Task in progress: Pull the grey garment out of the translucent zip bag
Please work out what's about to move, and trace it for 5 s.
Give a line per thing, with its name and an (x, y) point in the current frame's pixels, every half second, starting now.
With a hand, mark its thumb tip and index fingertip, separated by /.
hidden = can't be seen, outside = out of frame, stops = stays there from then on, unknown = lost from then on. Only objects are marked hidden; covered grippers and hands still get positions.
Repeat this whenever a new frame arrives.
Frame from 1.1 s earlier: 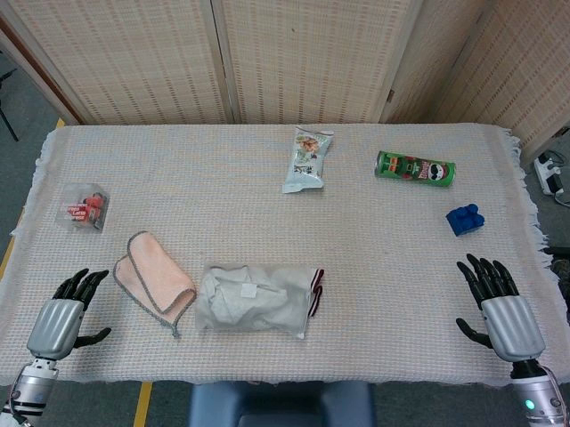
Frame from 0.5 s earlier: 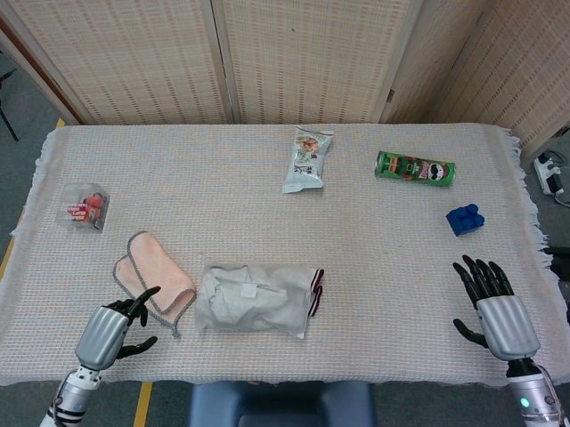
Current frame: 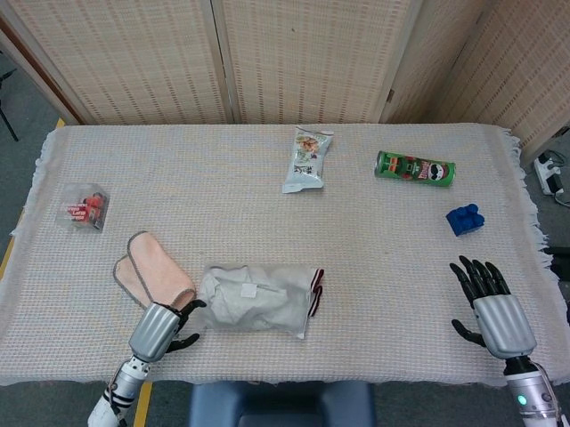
grey garment with striped trim: (257, 298) (257, 298) (255, 301) (255, 300) (256, 298) (257, 298) (256, 298) (255, 297) (254, 296) (256, 296) (278, 293)
translucent zip bag: (254, 299) (254, 299) (250, 302) (250, 301) (253, 299) (254, 298) (253, 298) (252, 297) (251, 296) (249, 296) (234, 291)
left robot hand: (198, 335)/(206, 305) (197, 329)/(206, 306) (193, 325)/(199, 315) (196, 327)/(200, 320) (199, 328)/(205, 322) (199, 327)/(204, 321) (197, 326)/(202, 320) (197, 324)/(201, 318) (196, 322)/(201, 316) (193, 320)/(198, 314) (177, 312)/(181, 305)
right robot hand: (453, 321)/(450, 263) (453, 323)/(449, 266) (452, 325)/(447, 268) (442, 322)/(436, 266) (378, 302)/(369, 275) (346, 291)/(341, 279) (330, 287)/(325, 277) (317, 286)/(315, 271) (309, 287)/(311, 266) (314, 286)/(316, 269) (346, 277)/(347, 263)

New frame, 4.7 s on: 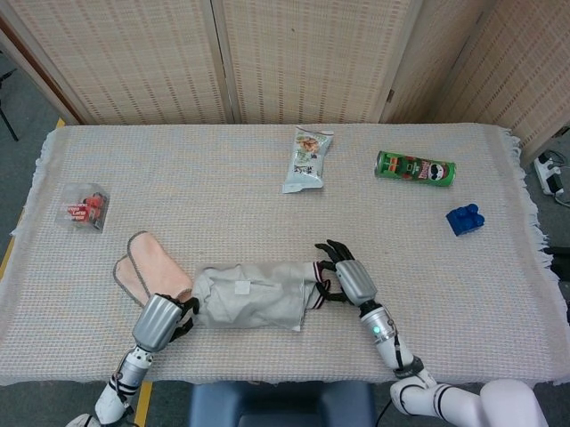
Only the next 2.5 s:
grey garment with striped trim: (257, 295) (292, 291) (331, 286) (361, 279) (369, 276) (368, 276)
translucent zip bag: (248, 295) (225, 288) (203, 281) (193, 278) stops
left robot hand: (191, 319)/(196, 312) (167, 307)/(171, 301) (142, 297)/(146, 290) (132, 298)/(135, 290) (137, 310)/(141, 275) (114, 322)/(114, 268)
right robot hand: (318, 284)/(319, 270) (364, 272)/(365, 259) (415, 260)/(417, 248) (450, 254)/(454, 243) (458, 272)/(464, 233) (463, 307)/(467, 248)

